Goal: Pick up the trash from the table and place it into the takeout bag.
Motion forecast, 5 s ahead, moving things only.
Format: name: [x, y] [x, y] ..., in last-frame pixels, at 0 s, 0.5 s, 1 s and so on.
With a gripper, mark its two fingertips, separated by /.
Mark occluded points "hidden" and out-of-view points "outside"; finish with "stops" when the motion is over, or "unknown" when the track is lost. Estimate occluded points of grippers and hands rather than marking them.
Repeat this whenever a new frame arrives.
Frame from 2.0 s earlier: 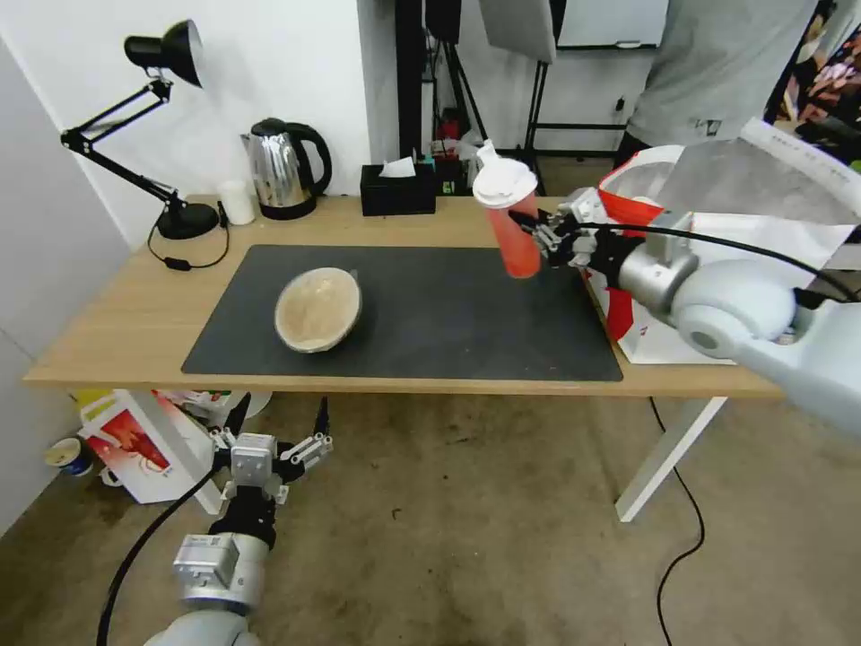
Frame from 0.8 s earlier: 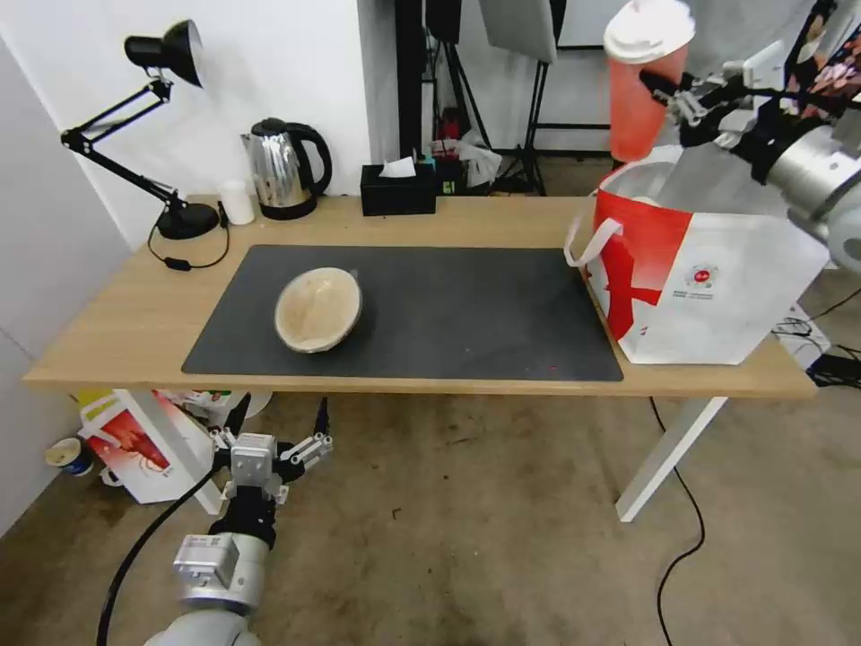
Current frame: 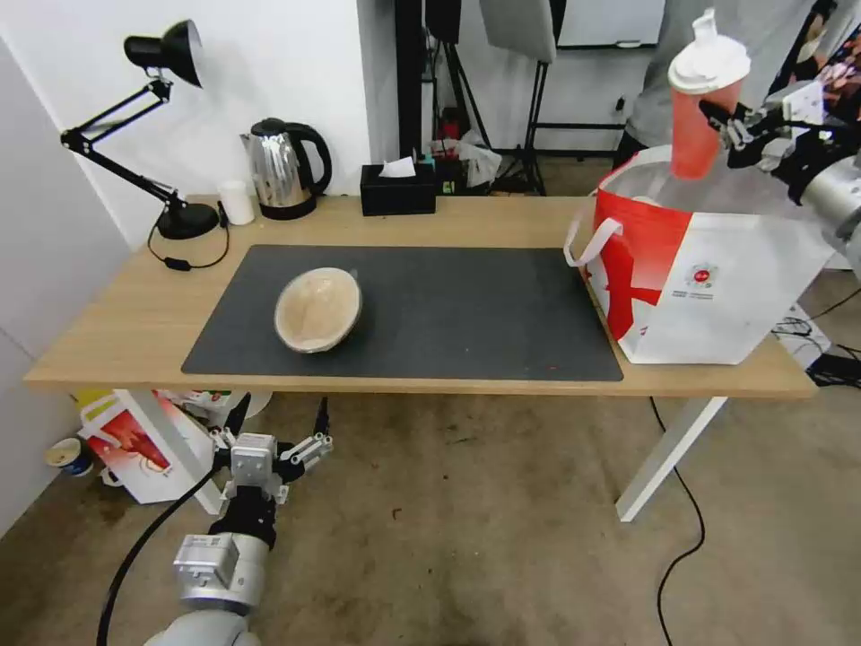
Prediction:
red drink cup with white lid: [704, 106] [720, 114] [678, 178] [671, 197] [665, 217] [658, 237] stops
right gripper: [700, 104]/[727, 100] [713, 112]/[739, 108] [694, 124]/[747, 101] [676, 114]/[748, 86] [658, 103]/[749, 71] [640, 93]/[751, 57] [648, 203]/[763, 197] [620, 277]/[728, 287] [564, 347]/[666, 353] [545, 371]/[648, 371] [531, 388]/[632, 384]

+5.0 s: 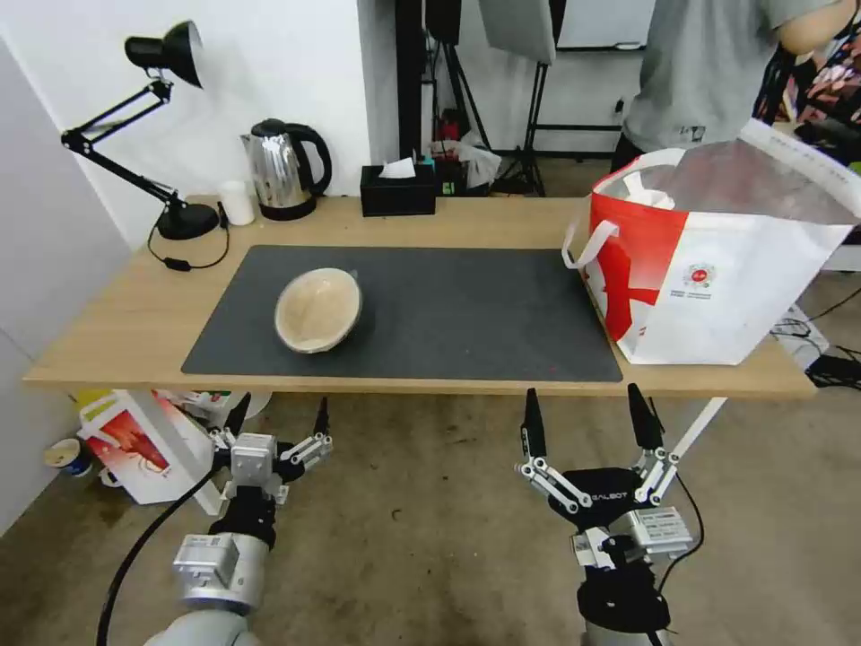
left gripper: [249, 393]/[324, 397] [249, 393]/[324, 397] [249, 393]/[324, 397] [249, 393]/[324, 397] [249, 393]/[324, 397] [247, 391]/[323, 395] [218, 367]/[303, 370] [150, 322]/[257, 326] [134, 302]/[252, 314] [202, 296]/[305, 324] [179, 275]/[284, 314]

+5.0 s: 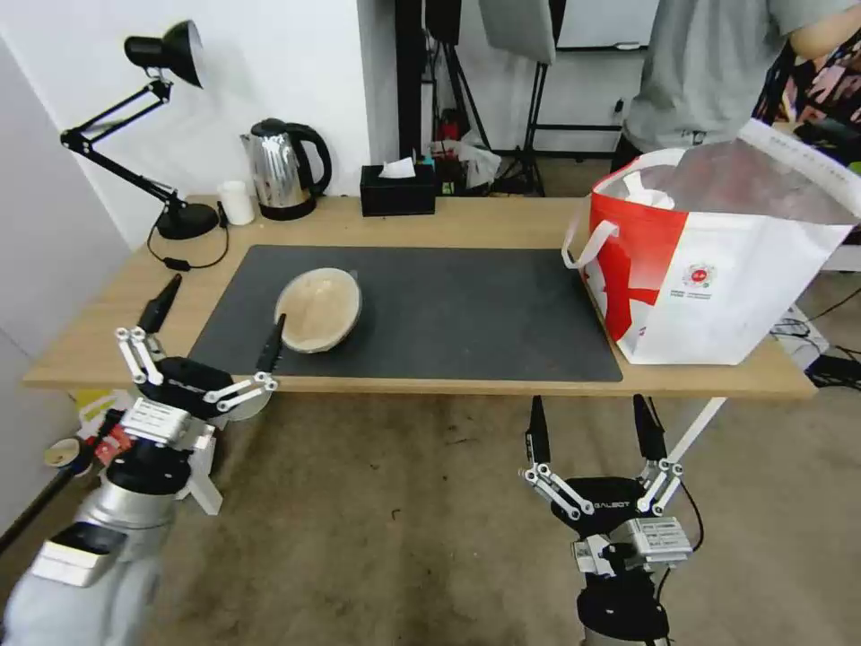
left gripper: [179, 275]/[284, 314] [137, 253]/[233, 312] [183, 260]/[251, 326] [220, 265]/[268, 336] [236, 271]/[268, 340] [245, 275]/[268, 343] [255, 280]/[270, 348] [257, 287]/[270, 353] [263, 284]/[274, 350] [275, 284]/[282, 349] [284, 292]/[288, 355]

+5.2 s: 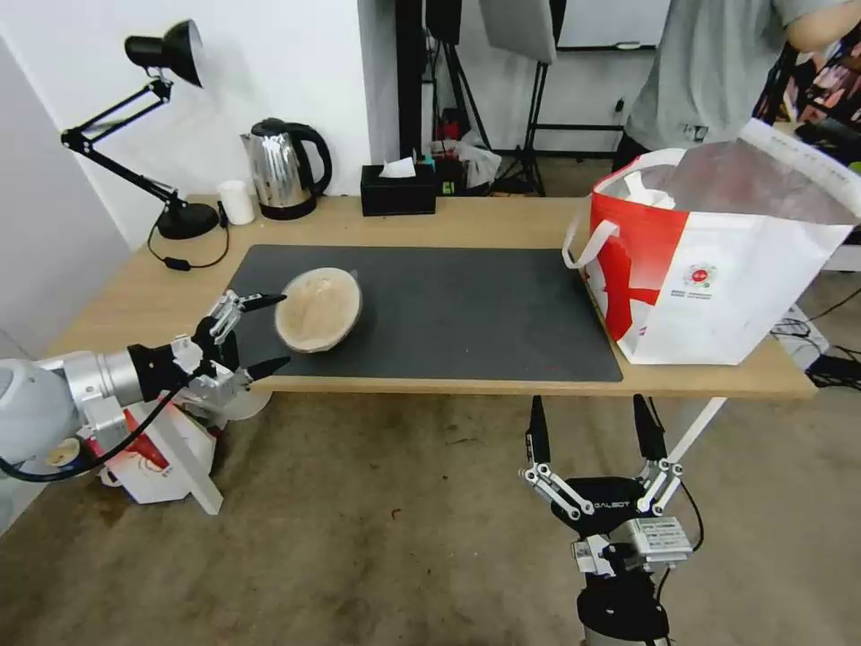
left gripper: [287, 296]/[289, 358] [295, 301]/[296, 361] [288, 300]/[289, 358] [283, 298]/[284, 355] [282, 298]/[283, 354] [283, 299]/[284, 354] [285, 299]/[285, 355] [286, 300]/[284, 355] [283, 298]/[281, 349] [283, 301]/[281, 339] [284, 313]/[282, 328]

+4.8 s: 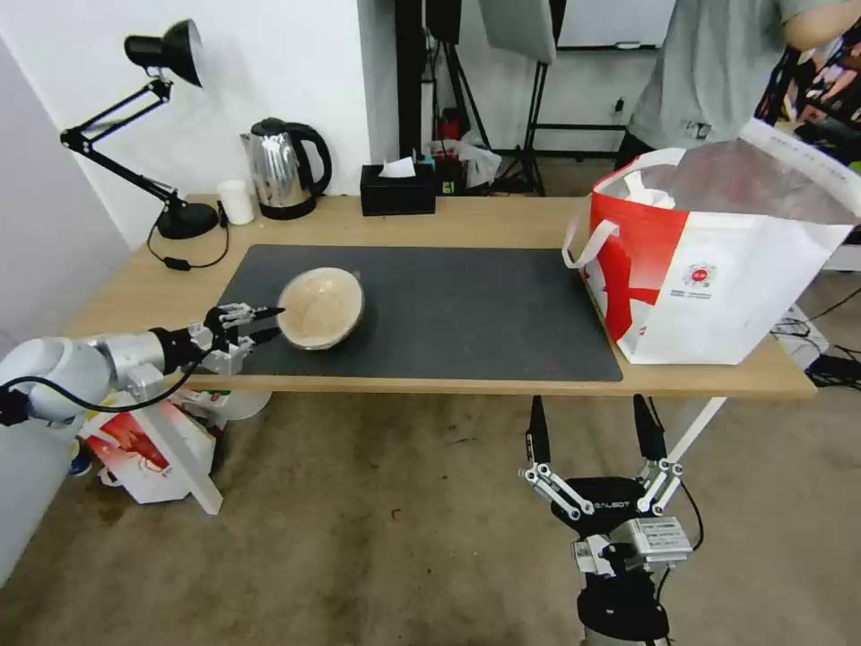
beige disposable bowl: [320, 308] [316, 304] [315, 301] [324, 269] [391, 222] [458, 174] [525, 126] [610, 132] [675, 147] [715, 166] [714, 177]
left gripper: [284, 310]/[281, 330] [285, 319]/[282, 324] [285, 316]/[282, 323] [288, 287]/[284, 293] [348, 234]/[344, 241] [409, 181]/[404, 188] [470, 128]/[464, 136] [555, 128]/[550, 136] [620, 137]/[614, 145] [660, 157]/[654, 164] [663, 171]/[657, 177]

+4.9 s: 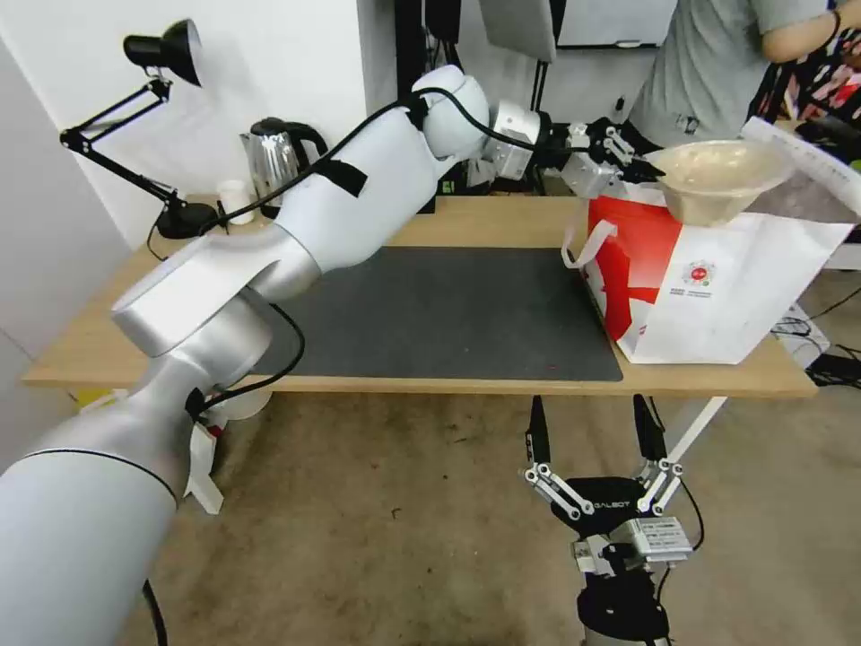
beige disposable bowl: [716, 180] [706, 166] [702, 153] [692, 159] [673, 177] stops
left gripper: [665, 174]/[658, 180] [658, 158]/[651, 165] [655, 146]/[649, 153] [652, 143]/[642, 158] [648, 132]/[623, 174] [648, 94]/[607, 168] [655, 112]/[612, 184] [632, 135]/[587, 203] [635, 140]/[593, 207] [611, 100]/[579, 180] [560, 56]/[551, 148]

